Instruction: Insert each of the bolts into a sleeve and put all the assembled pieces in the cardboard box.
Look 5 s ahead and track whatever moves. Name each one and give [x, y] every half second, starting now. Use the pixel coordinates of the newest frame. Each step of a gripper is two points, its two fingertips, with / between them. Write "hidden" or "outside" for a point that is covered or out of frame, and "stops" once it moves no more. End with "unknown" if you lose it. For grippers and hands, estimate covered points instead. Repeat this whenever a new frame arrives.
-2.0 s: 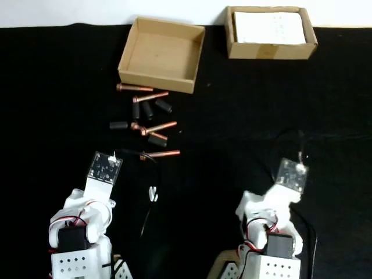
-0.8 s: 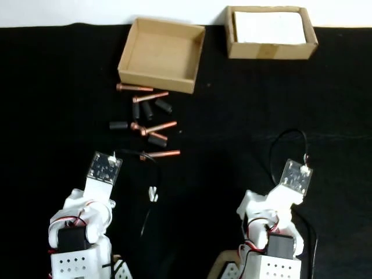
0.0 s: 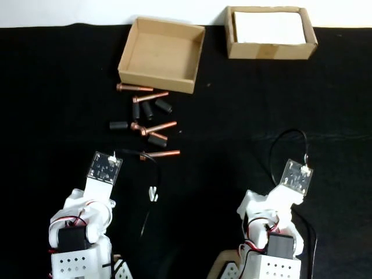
copper bolt: [149, 132] [149, 132] [149, 132] [149, 132] [149, 132] [149, 132] [149, 132] hidden hidden [149, 141] [161, 141]
left gripper: [95, 196]/[101, 198] [95, 196]/[101, 198] [95, 196]/[101, 198] [95, 196]/[101, 198] [95, 196]/[101, 198] [93, 197]/[99, 198] [88, 198]/[94, 199] [88, 198]/[94, 199] [88, 198]/[94, 199] [88, 198]/[94, 199] [100, 183]/[106, 185]
right gripper: [258, 196]/[264, 199] [259, 194]/[264, 196] [249, 174]/[256, 175] [268, 143]/[275, 143] [211, 116]/[219, 113] [161, 126]/[171, 116] [156, 142]/[167, 127] [154, 147]/[165, 129] [156, 145]/[165, 130] [158, 143]/[166, 131] [173, 141]/[180, 129]

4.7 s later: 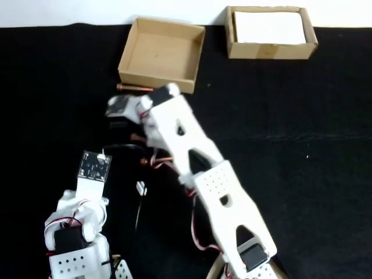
copper bolt: [149, 141] [169, 140] [189, 139] [209, 138] stops
left gripper: [88, 198]/[94, 199] [108, 174]/[114, 175] [128, 149]/[134, 151] [148, 124]/[153, 127] [129, 125]/[135, 127] [110, 126]/[116, 127] [101, 129]/[107, 130] stops
right gripper: [159, 142]/[166, 131] [182, 140]/[189, 128] [204, 139]/[212, 126] [226, 137]/[235, 124] [254, 131]/[264, 126] [282, 126]/[294, 127] [323, 138]/[334, 140] [260, 134]/[273, 130] [254, 137]/[267, 132] [249, 140]/[261, 134] [244, 144]/[255, 135]

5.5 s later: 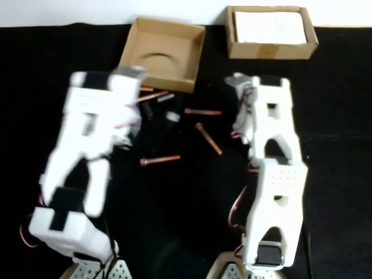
copper bolt: [209, 138] [209, 138] [209, 138] [207, 140] [202, 144] [195, 145] hidden [128, 99] [120, 110] [162, 91] [187, 85]
black sleeve: hidden hidden hidden hidden hidden hidden hidden [312, 133] [232, 119] [213, 117] hidden
left gripper: [121, 128]/[127, 130] [187, 124]/[199, 128] [198, 132]/[214, 131] [194, 138]/[213, 134] [191, 138]/[204, 135] [191, 121]/[198, 122] [178, 88]/[186, 91] [122, 104]/[134, 108] [114, 115]/[127, 118] [155, 96]/[167, 101] [180, 90]/[191, 96]
right gripper: [248, 140]/[257, 134] [276, 133]/[286, 134] [280, 137]/[289, 138] [280, 139]/[289, 141] [279, 139]/[289, 141] [286, 127]/[295, 128] [303, 105]/[313, 107] [305, 130]/[319, 131] [225, 120]/[238, 117] [206, 118]/[220, 114] [203, 122]/[216, 118]

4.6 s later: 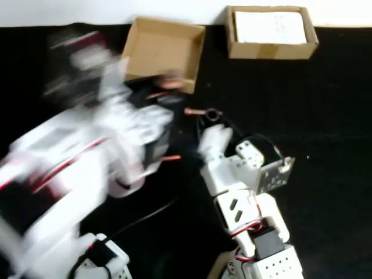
copper bolt: [172, 87] [190, 85] [209, 83] [217, 83] [220, 87] [218, 92] [211, 100] [209, 112] [209, 124] [205, 127] [212, 76]
black sleeve: [213, 117] hidden hidden hidden hidden hidden hidden hidden hidden [205, 130] [212, 81]
left gripper: [166, 92]/[177, 98] [184, 90]/[195, 96] [202, 87]/[213, 94] [210, 88]/[221, 94] [212, 91]/[223, 97] [211, 95]/[221, 101] [204, 102]/[215, 108] [203, 113]/[213, 119] [194, 116]/[217, 132] [161, 107]/[191, 117] [73, 82]/[98, 83]
right gripper: [206, 119]/[220, 115] [202, 122]/[216, 118] [198, 126]/[211, 122] [197, 128]/[210, 124] [197, 128]/[210, 124] [194, 128]/[207, 124] [193, 129]/[206, 125] [196, 129]/[209, 125] [198, 128]/[210, 124] [198, 130]/[212, 126] [204, 81]/[219, 78]

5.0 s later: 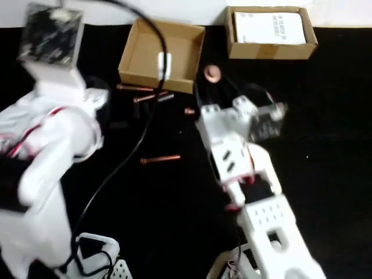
copper bolt: [212, 76] [194, 48] [185, 51] [183, 60] [170, 73] hidden hidden hidden hidden hidden hidden
black sleeve: [212, 81] [194, 53] [185, 56] [183, 64] [176, 74] hidden hidden hidden hidden hidden hidden
left gripper: [73, 82]/[98, 83] [62, 147]/[81, 147] [69, 160]/[85, 160] [66, 155]/[83, 155] [43, 139]/[60, 135] [45, 144]/[65, 138] [21, 164]/[38, 153] [19, 167]/[35, 156] stops
right gripper: [204, 81]/[219, 78] [187, 53]/[199, 51] [178, 55]/[191, 53] [177, 54]/[199, 50] [181, 51]/[204, 47] [164, 88]/[186, 80] [117, 126]/[137, 113] [112, 130]/[130, 115] [116, 134]/[131, 117] [120, 134]/[133, 119] [125, 134]/[135, 121]

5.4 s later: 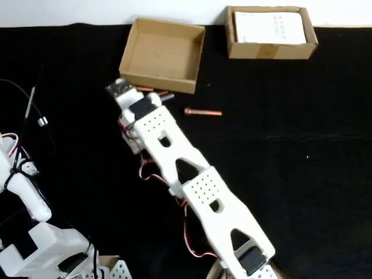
copper bolt: [160, 160] [160, 160] [160, 160] [159, 160] [153, 160] [151, 157] [152, 150] [153, 143] [153, 140] [154, 144] [156, 148]
left gripper: [19, 167]/[35, 156] [20, 167]/[37, 156] [65, 152]/[83, 144] [135, 158]/[152, 151] [156, 166]/[168, 149] [155, 163]/[163, 148] [148, 155]/[157, 141] [145, 149]/[153, 136] [142, 143]/[149, 130] [136, 140]/[144, 126] [138, 146]/[148, 130]
right gripper: [130, 134]/[138, 126] [140, 130]/[148, 123] [177, 98]/[186, 94] [255, 115]/[265, 114] [263, 138]/[273, 138] [261, 143]/[272, 143] [260, 144]/[271, 144] [260, 145]/[270, 145] [259, 145]/[270, 145] [259, 143]/[269, 143] [257, 138]/[268, 138]

